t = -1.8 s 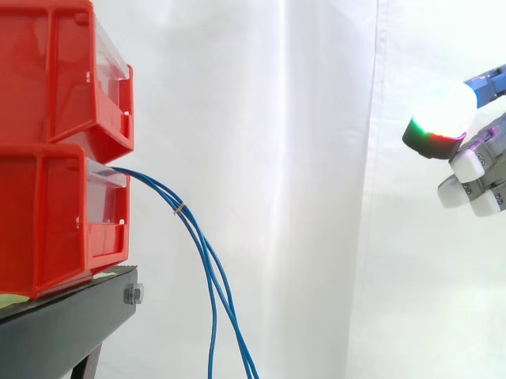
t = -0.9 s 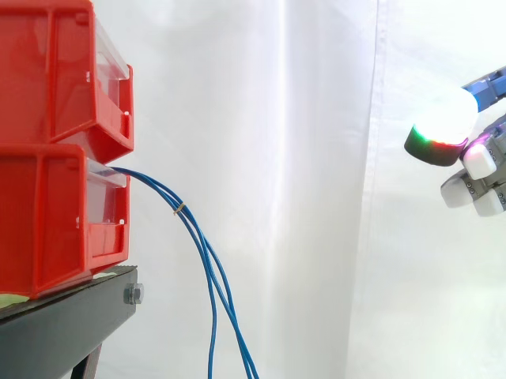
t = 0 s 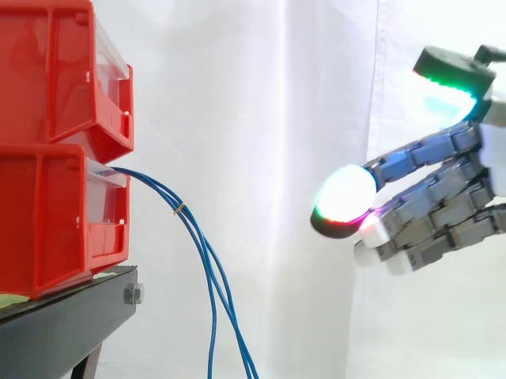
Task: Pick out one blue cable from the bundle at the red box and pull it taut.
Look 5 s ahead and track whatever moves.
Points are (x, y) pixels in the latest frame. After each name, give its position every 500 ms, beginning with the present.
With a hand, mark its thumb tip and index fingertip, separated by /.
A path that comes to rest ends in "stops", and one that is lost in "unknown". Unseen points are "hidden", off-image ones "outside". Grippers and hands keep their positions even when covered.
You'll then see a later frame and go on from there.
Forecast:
five-fingered robot hand: (427, 100)/(338, 201) (378, 161)/(296, 248) (314, 235)/(235, 313) (304, 225)/(209, 310) (292, 224)/(187, 310) (279, 229)/(167, 311) (265, 234)/(148, 313) (267, 221)/(153, 296) (269, 209)/(158, 280) (269, 206)/(163, 276) (267, 204)/(166, 273)

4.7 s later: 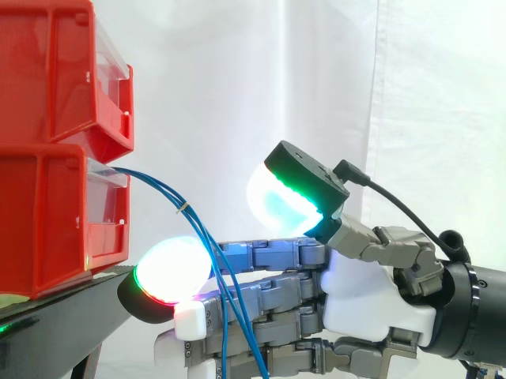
blue cable: (211, 239) (210, 239) (208, 239) (211, 238) (215, 238) (232, 231) (235, 227) (237, 225) (241, 223) (243, 221) (245, 217)
blue cable: (206, 243) (204, 244) (202, 245) (207, 243) (212, 241) (230, 234) (232, 230) (235, 227) (238, 225) (239, 223) (242, 220)
blue cable: (205, 234) (203, 234) (202, 234) (204, 233) (207, 232) (223, 222) (226, 219) (228, 215) (231, 212) (233, 211) (237, 207)
tan rubber band: (183, 208) (182, 208) (181, 208) (183, 207) (185, 206) (198, 197) (204, 197) (212, 197) (219, 199) (227, 204) (231, 199)
five-fingered robot hand: (269, 205)/(165, 275) (266, 203)/(166, 272) (264, 201)/(167, 268) (263, 200)/(170, 264) (263, 199)/(174, 260) (259, 198)/(188, 241) (258, 200)/(195, 239) (253, 205)/(199, 237) (256, 201)/(203, 235) (268, 185)/(203, 234) (263, 205)/(205, 225)

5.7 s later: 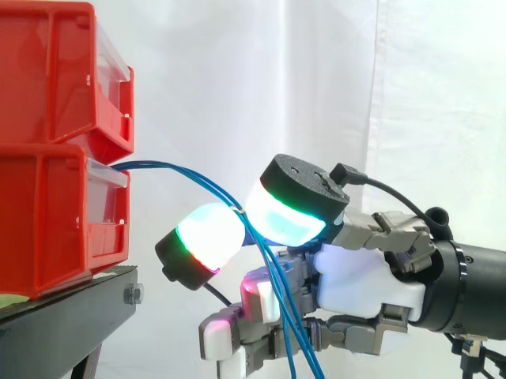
blue cable: (246, 219) (246, 214) (249, 214) (254, 219) (256, 219) (253, 220) (263, 199) (272, 205) (272, 205) (272, 206) (277, 205)
blue cable: (244, 222) (245, 216) (246, 215) (250, 220) (253, 221) (251, 221) (261, 201) (270, 206) stops
blue cable: (239, 213) (240, 206) (242, 207) (247, 217) (250, 217) (245, 214) (255, 190) (263, 197) (262, 197) (260, 196) (262, 190)
tan rubber band: (237, 210) (239, 203) (240, 202) (244, 209) (250, 217) (255, 229) (270, 217) (279, 217) (281, 219) (285, 230) (295, 234)
five-fingered robot hand: (269, 217)/(210, 235) (270, 209)/(207, 222) (270, 206)/(207, 220) (270, 202)/(212, 231) (273, 200)/(217, 235) (278, 223)/(221, 238) (296, 210)/(232, 213) (295, 192)/(238, 222) (289, 191)/(239, 222) (294, 201)/(244, 225) (305, 209)/(257, 227)

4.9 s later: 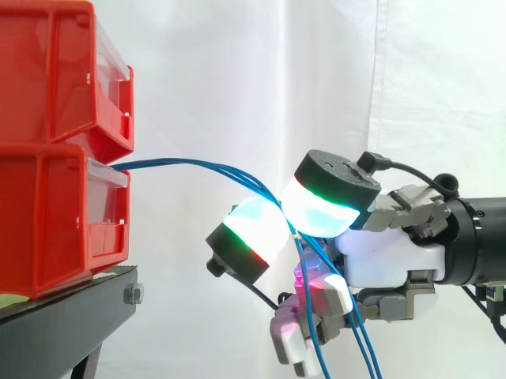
blue cable: (276, 205) (280, 204) (284, 203) (284, 201) (286, 200) (293, 198) (300, 197) (302, 198) (305, 205) (312, 209) (315, 205)
blue cable: (274, 206) (276, 203) (278, 201) (280, 201) (283, 201) (289, 199) (293, 197) (296, 197) (300, 204) (307, 208) (310, 205)
blue cable: (262, 191) (262, 187) (263, 184) (264, 183) (268, 185) (273, 184) (277, 181) (279, 183) (279, 190) (280, 194) (281, 188)
tan rubber band: (295, 235) (296, 227) (297, 219) (297, 221) (302, 226) (309, 224) (316, 217) (321, 218) (325, 228) (328, 230) (328, 220)
five-fingered robot hand: (305, 211)/(257, 228) (303, 201)/(256, 223) (301, 190)/(254, 218) (303, 197)/(255, 218) (315, 207)/(259, 219) (320, 197)/(265, 216) (314, 184)/(272, 215) (314, 182)/(277, 219) (330, 199)/(282, 230) (340, 205)/(290, 237) (327, 186)/(294, 231)

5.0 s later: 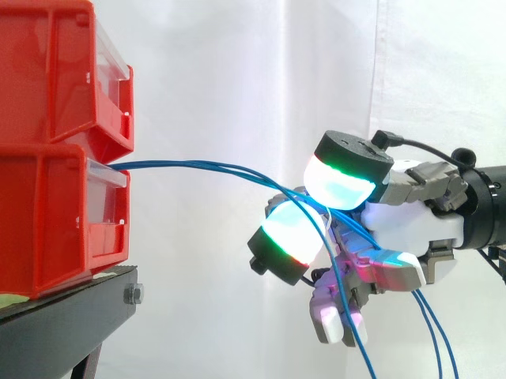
blue cable: (315, 205) (322, 187) (318, 177) (307, 175) (304, 174) (308, 180) (316, 190) (323, 199) (327, 196) (330, 193) (334, 190)
blue cable: (310, 205) (315, 186) (312, 176) (301, 174) (298, 172) (300, 174) (302, 169) (306, 164) (309, 171) (312, 177) (316, 181)
blue cable: (281, 188) (279, 179) (263, 175) (261, 177) (256, 176) (251, 180) (246, 185) (245, 186) (240, 188) (235, 189) (233, 190)
tan rubber band: (328, 220) (324, 196) (312, 181) (300, 178) (298, 177) (305, 186) (321, 203) (329, 212) (333, 208) (336, 204) (339, 201)
five-fingered robot hand: (327, 186)/(294, 231) (323, 162)/(291, 207) (311, 149)/(278, 193) (296, 146)/(266, 189) (290, 142)/(263, 188) (296, 153)/(263, 190) (313, 167)/(264, 186) (321, 174)/(263, 179) (316, 167)/(261, 185) (310, 160)/(259, 191) (305, 155)/(259, 195)

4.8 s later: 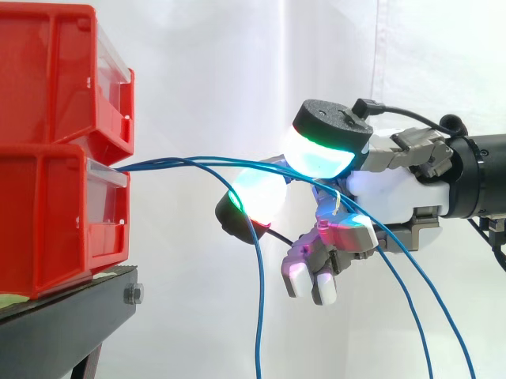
blue cable: (332, 191) (336, 189) (339, 186) (336, 184) (316, 187) (312, 175) (330, 165) (317, 194) (303, 201) (314, 189) (330, 188)
blue cable: (314, 181) (319, 182) (325, 186) (328, 189) (309, 191) (307, 178) (306, 174) (216, 228) (215, 230) stops
blue cable: (232, 190) (234, 190) (237, 190) (238, 189) (238, 186) (248, 178) (261, 174) (243, 197) (237, 200) (238, 195) (239, 195)
tan rubber band: (338, 202) (341, 200) (345, 198) (343, 198) (343, 228) (360, 234) (384, 211) hidden hidden hidden hidden
five-fingered robot hand: (307, 156)/(258, 195) (302, 154)/(261, 194) (301, 156)/(263, 195) (302, 159)/(266, 196) (315, 169)/(280, 206) (336, 165)/(301, 201) (354, 154)/(321, 192) (347, 187)/(318, 223) (338, 199)/(306, 232) (345, 184)/(310, 220) (349, 164)/(314, 216)

